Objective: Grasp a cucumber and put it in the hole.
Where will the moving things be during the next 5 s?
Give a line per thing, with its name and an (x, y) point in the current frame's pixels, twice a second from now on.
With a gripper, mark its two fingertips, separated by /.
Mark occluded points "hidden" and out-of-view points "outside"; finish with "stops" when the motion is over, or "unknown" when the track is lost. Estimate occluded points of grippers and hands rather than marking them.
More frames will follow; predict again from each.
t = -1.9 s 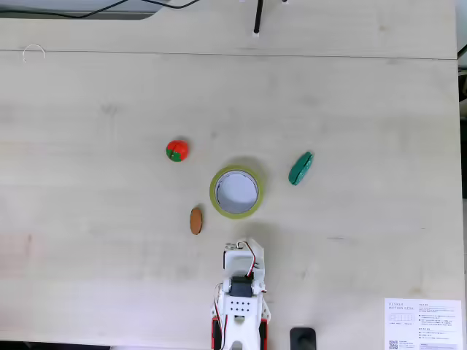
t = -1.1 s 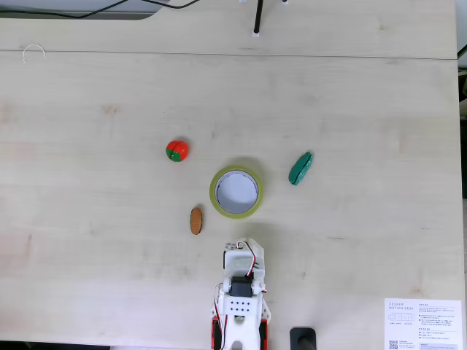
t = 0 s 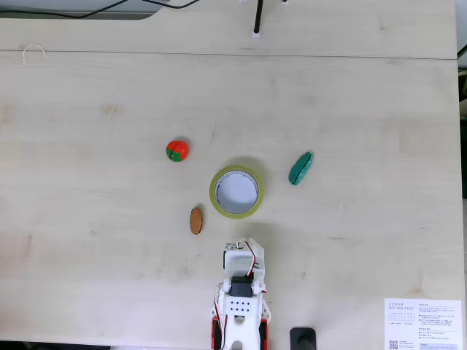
gripper: (251, 240)/(251, 240) (251, 240)/(251, 240) (251, 240)/(251, 240) (252, 236)/(252, 236) (276, 212)/(269, 209) (298, 174)/(277, 163) (316, 173)/(290, 154) (312, 178)/(287, 161) (313, 176)/(301, 167) (312, 177)/(306, 172) (311, 180)/(304, 176)

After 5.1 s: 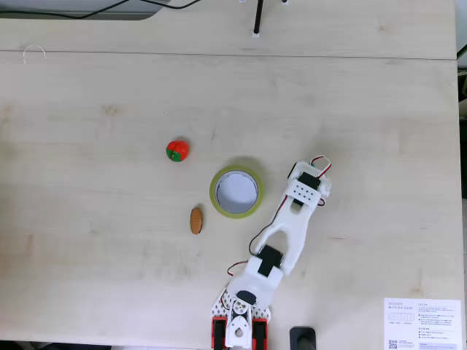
green toy cucumber: (306, 175) (309, 174) (283, 174) (248, 173) (234, 171) (222, 163) (208, 151) (196, 139) stops
gripper: (312, 179)/(305, 175) (315, 174)/(309, 170) (292, 170)/(285, 167) (251, 167)/(243, 165) (241, 168)/(233, 167) (241, 174)/(212, 171) (243, 182)/(215, 179) (235, 164)/(207, 162) (228, 144)/(200, 143) (222, 132)/(193, 132) (209, 130)/(186, 131)

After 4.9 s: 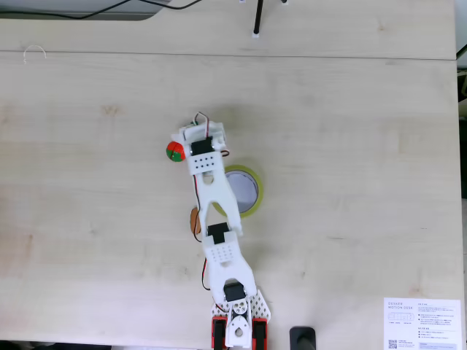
green toy cucumber: (196, 139) (196, 139) (201, 138) (204, 137) (202, 144) (199, 161) (199, 172) hidden (201, 170) stops
gripper: (208, 129)/(183, 130) (210, 133)/(190, 135) (210, 135)/(199, 136) (210, 135)/(204, 135) (216, 135)/(210, 135) (227, 125)/(227, 125) (217, 139)/(205, 139) (209, 163)/(201, 164) (209, 176)/(195, 177) (201, 170)/(178, 168) (205, 176)/(183, 173)

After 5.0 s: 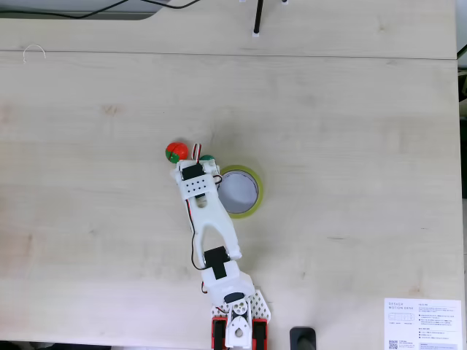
green toy cucumber: (201, 170) (198, 168) (198, 167) (198, 166) (200, 163) (202, 161) (234, 169) (249, 182) hidden hidden hidden
gripper: (205, 176)/(183, 173) (205, 175)/(190, 174) (205, 174)/(193, 173) (204, 172)/(200, 172) (204, 168)/(199, 168) (205, 167)/(200, 167) (242, 172)/(238, 170) (246, 186)/(241, 185) (242, 185)/(216, 175) (242, 191)/(219, 182) (243, 214)/(226, 207)

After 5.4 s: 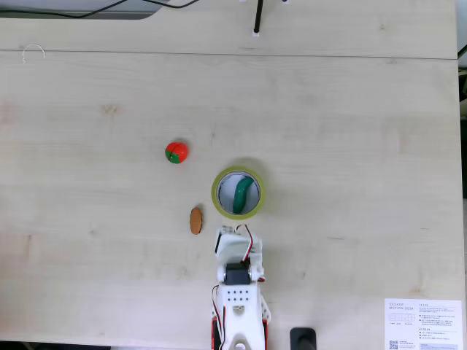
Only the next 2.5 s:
gripper: (243, 226)/(231, 221) (243, 223)/(233, 220) (251, 221)/(247, 219) (250, 235)/(248, 234) (249, 240)/(249, 240) (249, 241)/(249, 241)

